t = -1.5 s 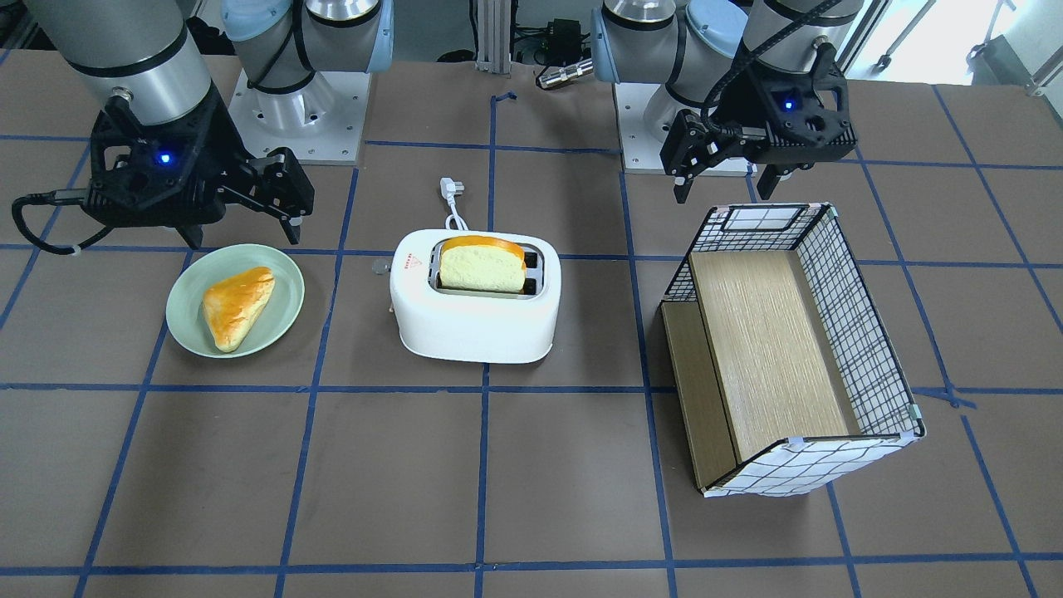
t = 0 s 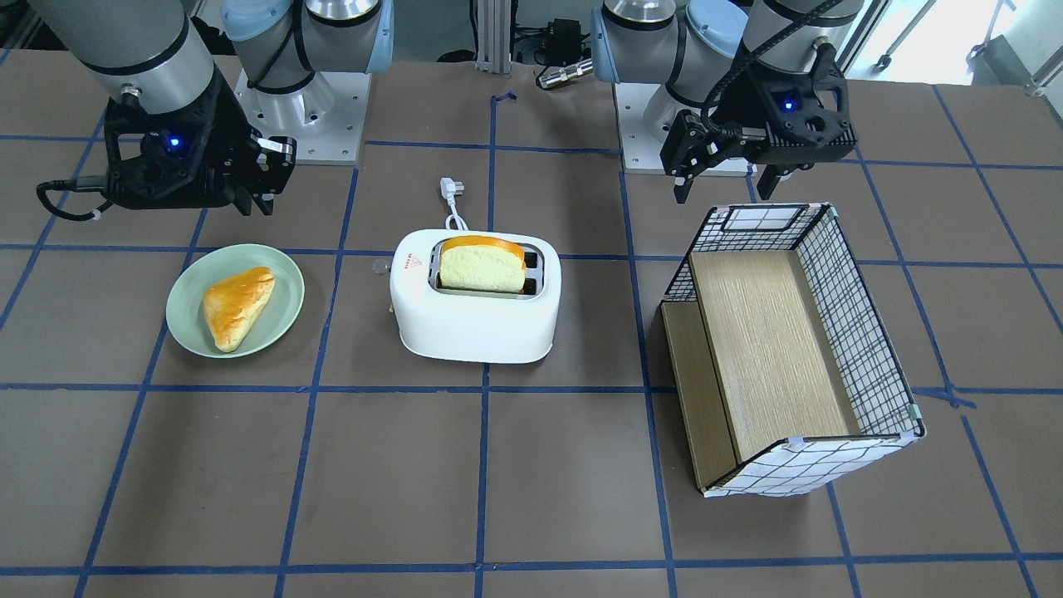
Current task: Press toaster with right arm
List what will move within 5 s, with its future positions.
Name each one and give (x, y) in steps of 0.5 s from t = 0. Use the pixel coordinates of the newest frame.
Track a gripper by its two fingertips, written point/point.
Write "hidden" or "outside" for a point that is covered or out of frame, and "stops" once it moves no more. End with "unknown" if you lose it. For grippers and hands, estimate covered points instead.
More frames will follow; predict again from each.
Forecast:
robot's right gripper: (264, 209)/(238, 210) (307, 203)/(307, 203) (341, 236)/(340, 236) (351, 255)/(351, 255) (360, 259)/(360, 259) (368, 263)/(368, 263) (370, 264)/(370, 264) (371, 265)/(371, 265) (370, 271)/(370, 271) stops

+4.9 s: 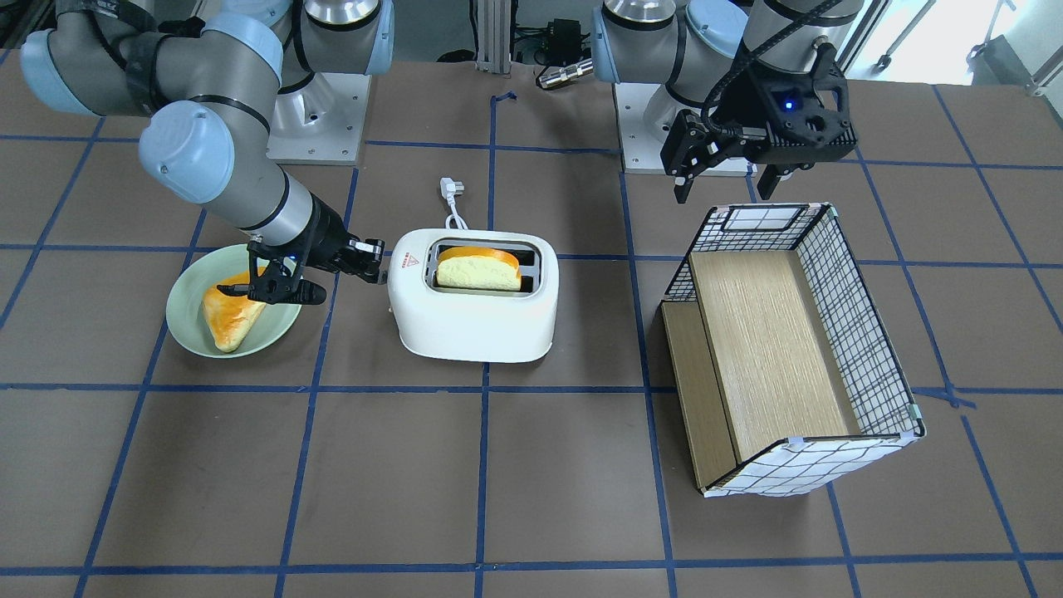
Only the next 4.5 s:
robot's right gripper: (365, 276)/(365, 276) (367, 280)/(367, 280) (368, 282)/(367, 282) (358, 283)/(357, 283) (327, 273)/(327, 273) (258, 229)/(258, 229) (227, 215)/(205, 211) (259, 223)/(166, 212) (278, 224)/(180, 214) (278, 226)/(182, 215)

